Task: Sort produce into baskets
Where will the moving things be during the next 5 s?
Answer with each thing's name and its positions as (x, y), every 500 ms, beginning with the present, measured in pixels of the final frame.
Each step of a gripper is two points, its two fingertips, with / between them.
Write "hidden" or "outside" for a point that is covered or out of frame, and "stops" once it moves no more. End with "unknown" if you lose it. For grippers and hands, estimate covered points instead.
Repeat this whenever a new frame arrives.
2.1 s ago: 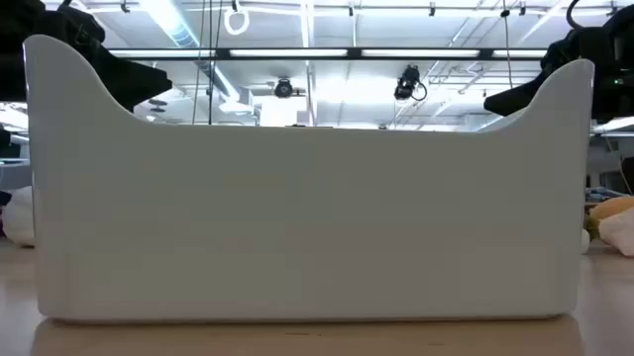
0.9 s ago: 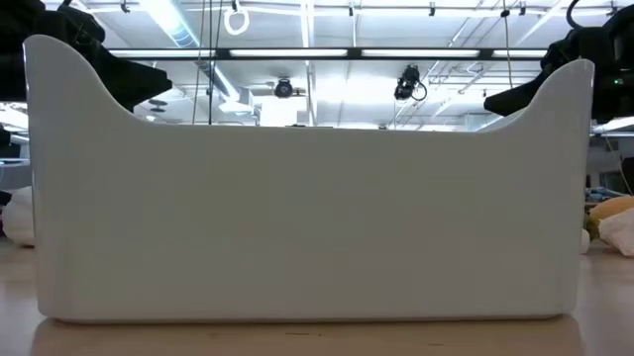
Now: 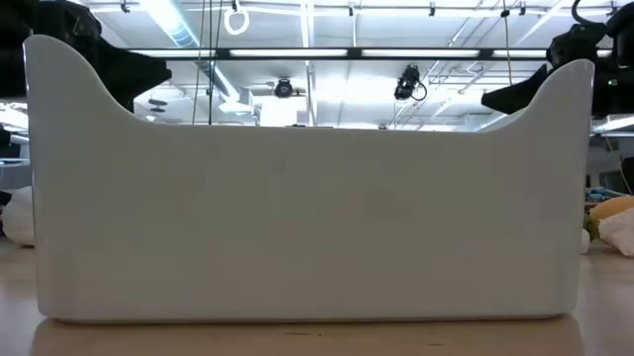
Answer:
robot's left gripper: (171, 73)/(166, 64) (168, 89)/(170, 75) (179, 68)/(181, 53) (211, 51)/(216, 37) (203, 72)/(211, 52) (213, 126)/(226, 109) (200, 154)/(215, 142) (151, 187)/(169, 176) (121, 197)/(141, 190) (120, 214)/(136, 212) (111, 237)/(125, 238)
robot's right gripper: (481, 99)/(480, 101) (492, 51)/(491, 55) (495, 27)/(493, 37) (441, 19)/(442, 40) (397, 28)/(402, 48) (412, 61)/(421, 73) (445, 87)/(455, 94) (438, 83)/(447, 92) (427, 98)/(435, 107) stops

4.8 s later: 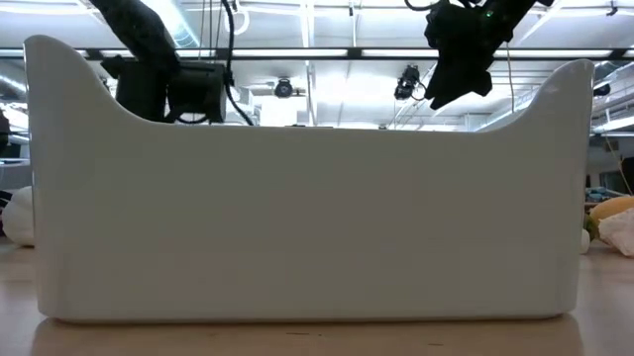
robot's left gripper: (113, 234)/(127, 234) (156, 207)/(172, 201) (213, 160)/(230, 154) (192, 183)/(216, 182) (221, 173)/(240, 164) (257, 159)/(266, 141) (263, 155)/(276, 135) (259, 158)/(275, 142) (260, 158)/(282, 141) (261, 156)/(282, 139) (266, 153)/(287, 136)
robot's right gripper: (426, 98)/(432, 108) (428, 98)/(434, 108) (409, 80)/(417, 96) (359, 92)/(371, 111) (363, 123)/(375, 139) (350, 160)/(366, 171) (351, 164)/(366, 175) (362, 168)/(380, 183) (333, 191)/(378, 223) (330, 206)/(361, 227) (339, 205)/(358, 222)

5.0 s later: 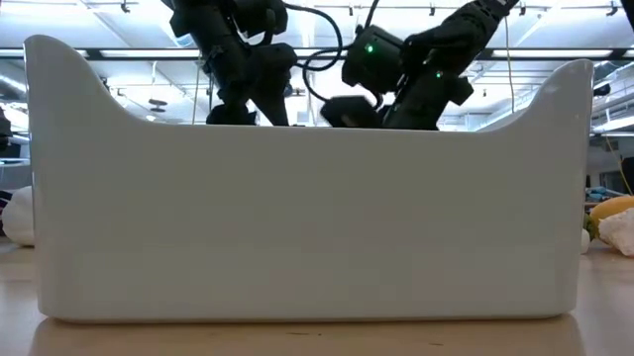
robot's left gripper: (266, 153)/(287, 136) (316, 175)/(339, 161) (307, 178)/(328, 176) (276, 192)/(287, 197) (279, 196)/(274, 202) (257, 206)/(240, 209) (259, 202)/(263, 194) (237, 195)/(221, 196) (229, 208)/(212, 213) (204, 227)/(198, 231) (234, 196)/(241, 194)
robot's right gripper: (339, 205)/(358, 222) (417, 159)/(432, 175) (417, 144)/(432, 154) (416, 161)/(431, 169) (410, 159)/(427, 169) (386, 145)/(405, 159) (380, 141)/(397, 155) (368, 134)/(384, 149) stops

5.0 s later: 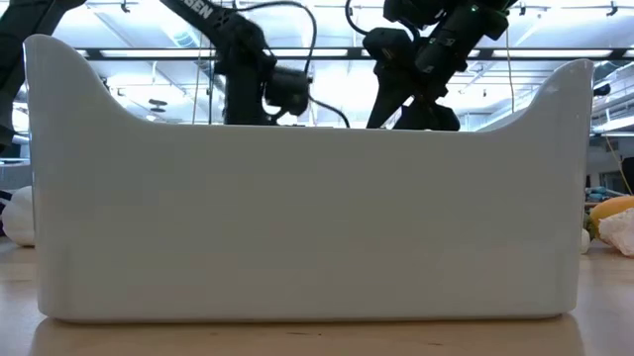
robot's left gripper: (234, 196)/(241, 194) (195, 156)/(224, 156) (193, 181)/(193, 185) (175, 207)/(170, 218) (183, 223)/(181, 232) (212, 202)/(216, 204) (255, 149)/(262, 145) (240, 136)/(248, 134) (215, 162)/(223, 165) (185, 182)/(197, 191) (194, 170)/(206, 174)
robot's right gripper: (369, 130)/(384, 146) (371, 127)/(385, 143) (373, 127)/(384, 143) (372, 127)/(384, 143) (371, 124)/(386, 142) (370, 124)/(386, 141) (368, 122)/(384, 140) (366, 122)/(383, 140) (365, 123)/(382, 141) (365, 124)/(381, 142) (395, 146)/(412, 159)

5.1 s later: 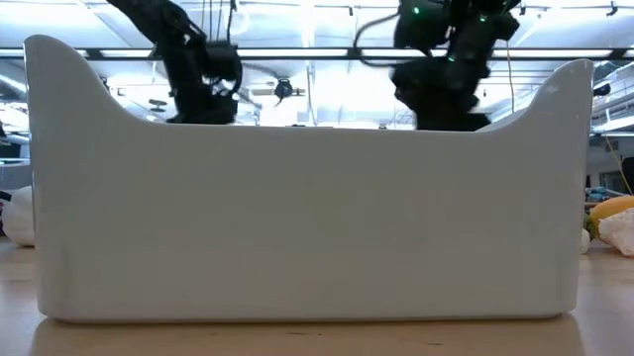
oblong yellow-orange toy vegetable: (616, 218) (616, 218) (616, 218) (616, 218) (614, 215) hidden (379, 71) (361, 54) (358, 50) (356, 46) (356, 44)
robot's left gripper: (207, 163)/(220, 164) (274, 130)/(284, 118) (279, 125)/(289, 111) (280, 123)/(290, 106) (275, 127)/(290, 111) (299, 121)/(315, 98) (322, 85)/(334, 53) (325, 80)/(338, 30) (329, 58)/(341, 12) (330, 63)/(343, 18) (358, 64)/(371, 19)
robot's right gripper: (422, 158)/(438, 168) (501, 171)/(510, 174) (587, 163)/(594, 159) (627, 213)/outside (614, 226)/(632, 217) (478, 134)/(494, 146) (364, 45)/(372, 64) (359, 48)/(365, 57) (356, 43)/(361, 52) (354, 39)/(361, 47) (354, 37)/(362, 47)

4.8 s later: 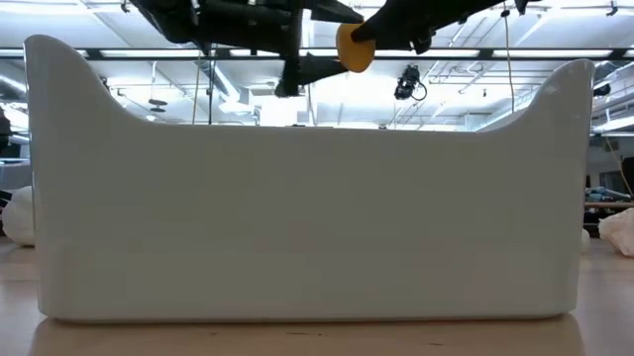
oblong yellow-orange toy vegetable: (356, 45) (356, 43) (356, 42) (344, 69) hidden hidden hidden hidden hidden hidden hidden
robot's left gripper: (351, 68)/(364, 22) (362, 49)/outside (361, 50)/(365, 12) (347, 76)/(352, 49) (260, 158)/(275, 145) (208, 182)/(230, 176) (209, 156)/(239, 141) (274, 109)/(298, 79) (298, 76)/(321, 40) (309, 83)/(328, 34) (346, 94)/(366, 29)
robot's right gripper: (354, 38)/(362, 47) (355, 35)/(362, 46) (355, 34)/(363, 45) (362, 54)/(376, 72) (396, 100)/(416, 120) (437, 131)/(456, 146) (463, 136)/(475, 153) (448, 105)/(445, 132) (445, 94)/(447, 126) (561, 80)/(569, 125) outside

